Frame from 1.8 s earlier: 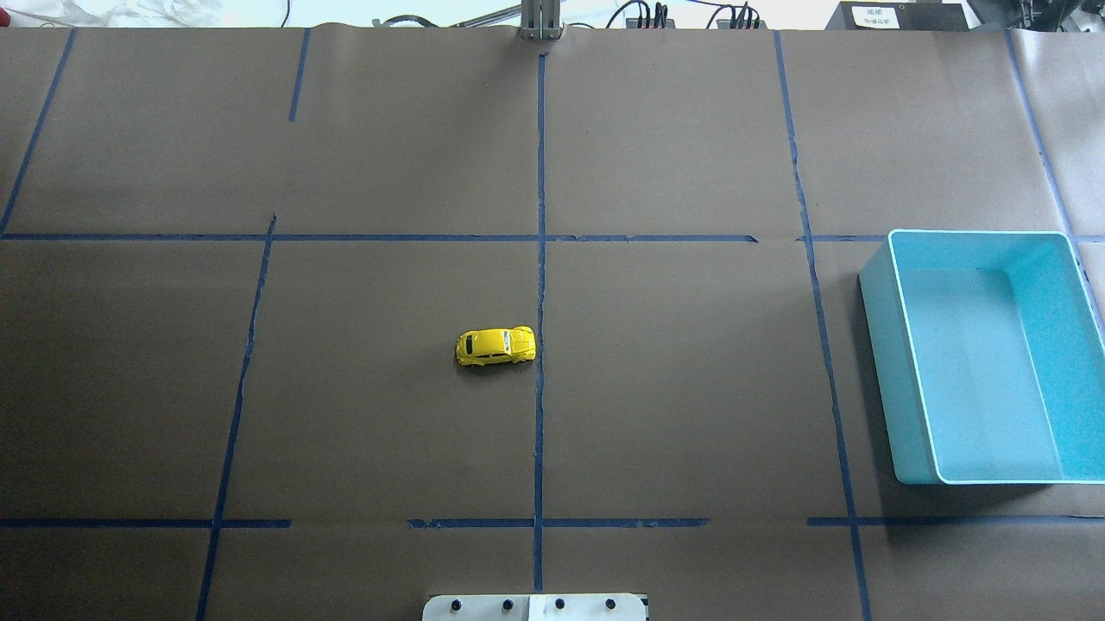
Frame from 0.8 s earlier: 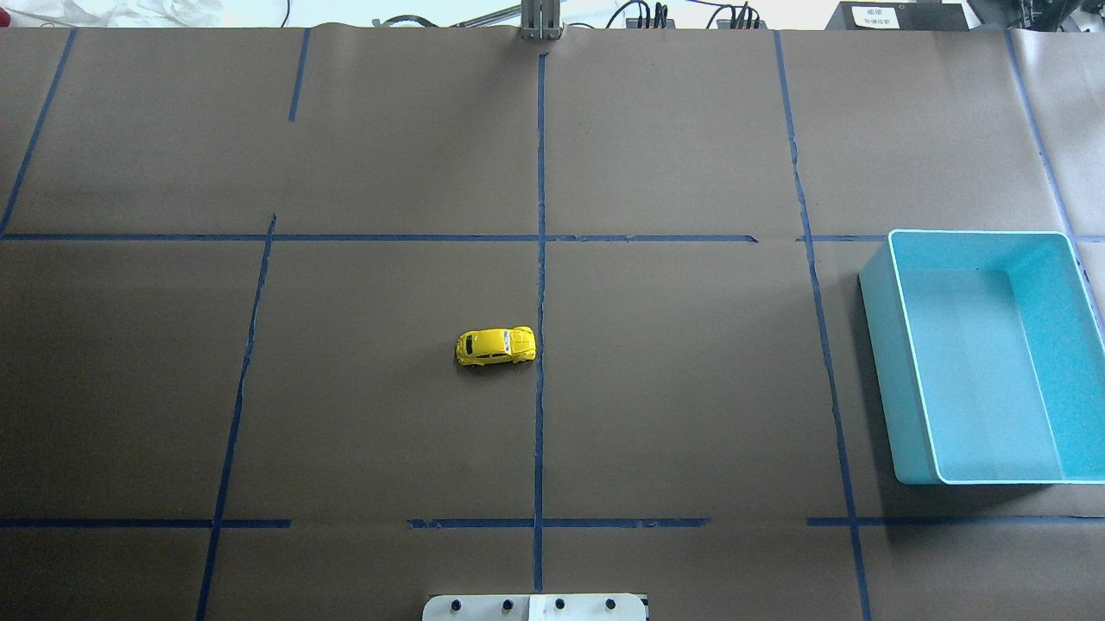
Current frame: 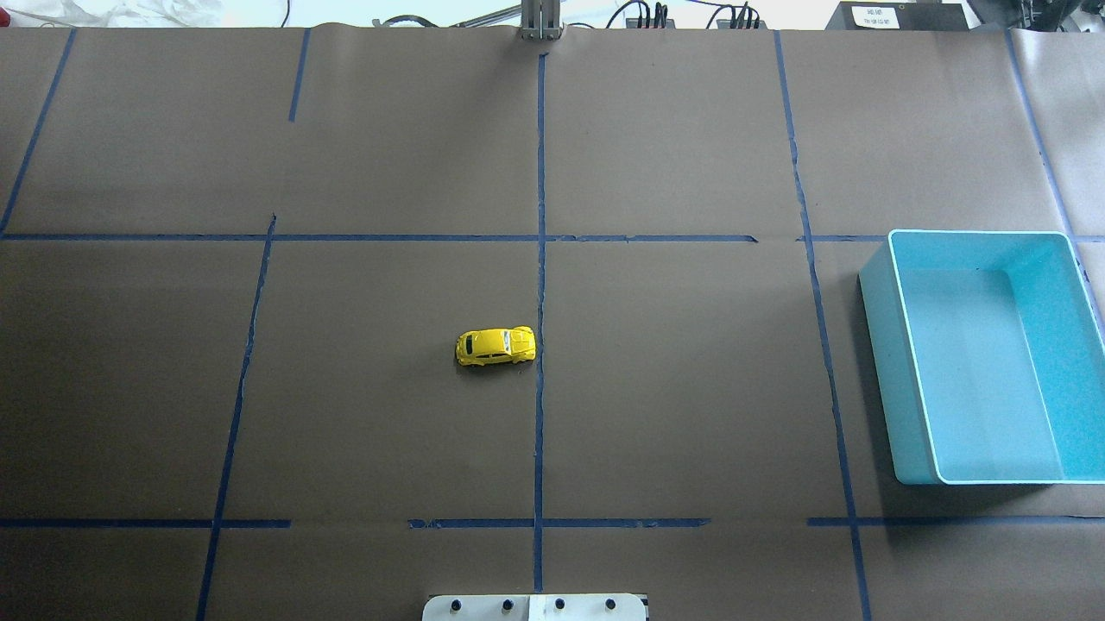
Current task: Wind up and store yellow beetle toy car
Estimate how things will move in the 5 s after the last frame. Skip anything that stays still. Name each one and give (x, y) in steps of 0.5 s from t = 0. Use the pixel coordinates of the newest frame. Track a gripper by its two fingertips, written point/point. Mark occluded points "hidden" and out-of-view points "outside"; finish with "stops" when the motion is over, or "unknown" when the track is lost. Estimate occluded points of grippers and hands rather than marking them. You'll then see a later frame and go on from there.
robot's left gripper: outside outside (37, 264)/(76, 320) (187, 262)/(203, 331) (283, 237)/(287, 310) (386, 240)/(384, 307) (455, 276)/(446, 338) (490, 298)/(487, 358) (497, 307)/(498, 365) (507, 319)/(508, 378) (503, 318)/(503, 375)

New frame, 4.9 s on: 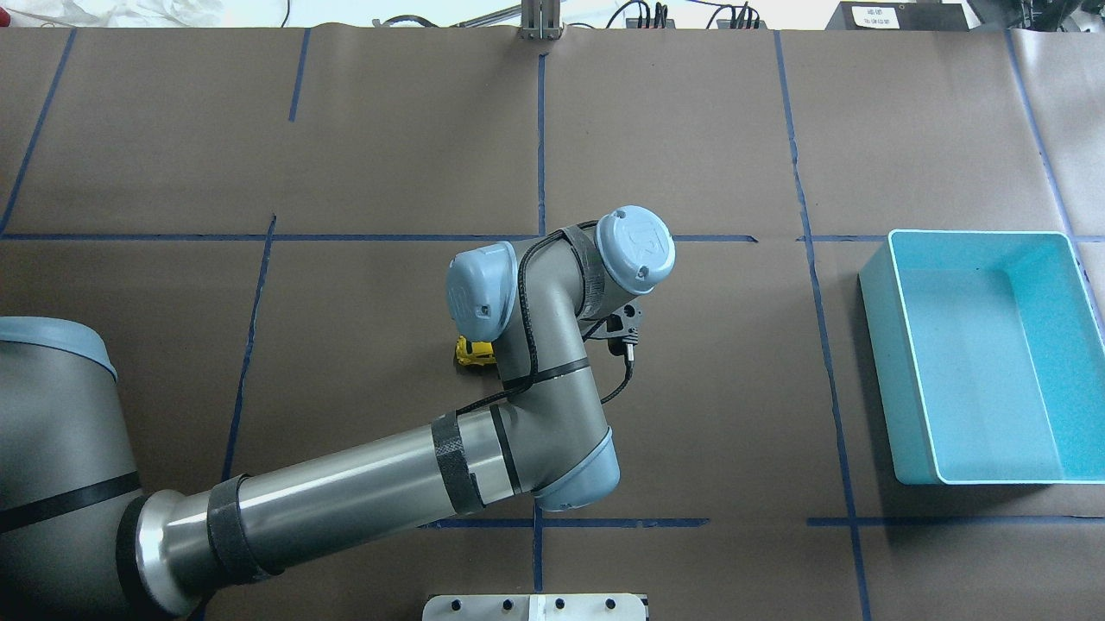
yellow beetle toy car: (495, 347) (495, 347) (495, 347) hidden hidden hidden (520, 348) (549, 357) (531, 365) (511, 369) (491, 373)
robot's left gripper: (505, 319)/(505, 376) (498, 315)/(498, 371) (497, 316)/(498, 368) (504, 324)/(505, 364) (508, 328)/(509, 362) (512, 327)/(512, 357) (521, 332)/(520, 363) (555, 339)/(554, 370) (539, 348)/(537, 377) (530, 350)/(528, 379) (509, 356)/(507, 385)

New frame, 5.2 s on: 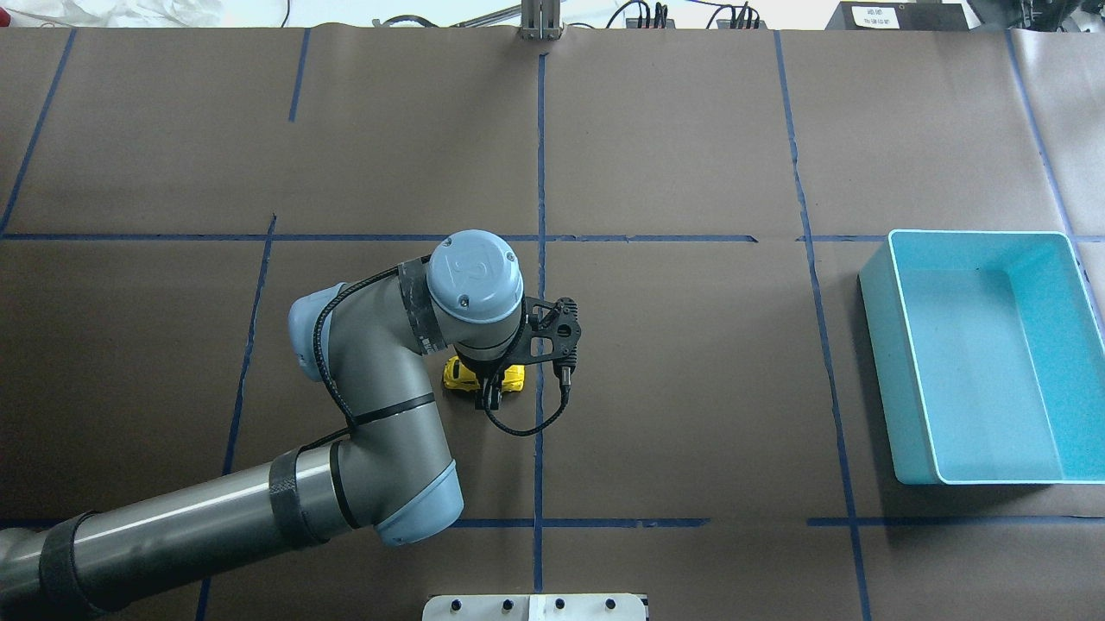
yellow beetle toy car: (483, 374) (465, 379) (529, 381) (634, 381) (821, 380) (834, 379) stops
robot's left gripper: (497, 359)/(495, 388) (474, 365)/(471, 395) (470, 354)/(466, 403) (465, 337)/(461, 400) (412, 298)/(410, 363) (241, 231)/(251, 297) outside/(13, 252) outside outside outside outside
robot's right gripper: outside outside outside outside outside outside outside outside (1100, 200)/outside (939, 223)/(990, 178) (791, 315)/(817, 252)

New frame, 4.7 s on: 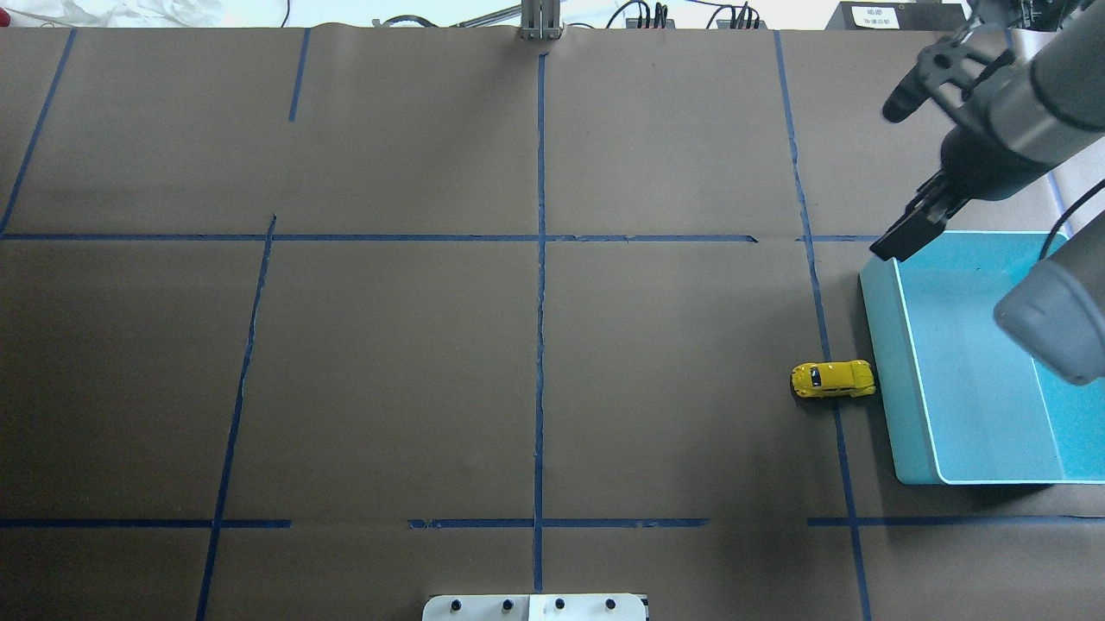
yellow beetle toy car: (834, 379) (834, 379) (834, 379) (834, 379) (834, 379) (834, 379) (834, 379) (834, 379) (834, 379) (834, 379) (840, 356)
robot's right gripper: (876, 256)/(917, 203) (763, 354)/(779, 287) (782, 408)/(780, 339) (809, 412)/(800, 345) (816, 411)/(806, 346) (816, 407)/(805, 343) (817, 410)/(806, 347) (819, 418)/(808, 356) (827, 415)/(817, 353) (833, 411)/(824, 357) (823, 397)/(818, 366)

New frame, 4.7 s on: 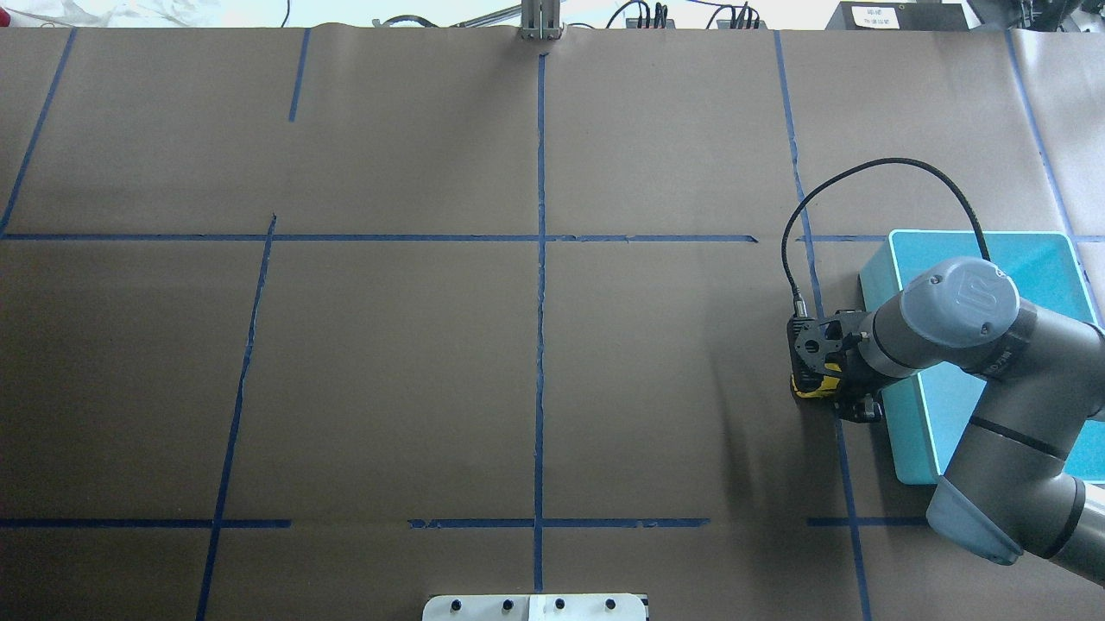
yellow beetle toy car: (834, 379) (844, 341) (855, 303) (941, 288) (1018, 300) (990, 342) (963, 378) (960, 382) stops
robot's right gripper: (829, 403)/(822, 366) (820, 391)/(815, 359) (832, 334)/(828, 300) (957, 308)/(948, 272) (1039, 315)/(1029, 281) (987, 363)/(982, 331) (957, 399)/(952, 368) (953, 404)/(947, 368) (961, 406)/(950, 341) (1040, 350)/(1042, 284) outside

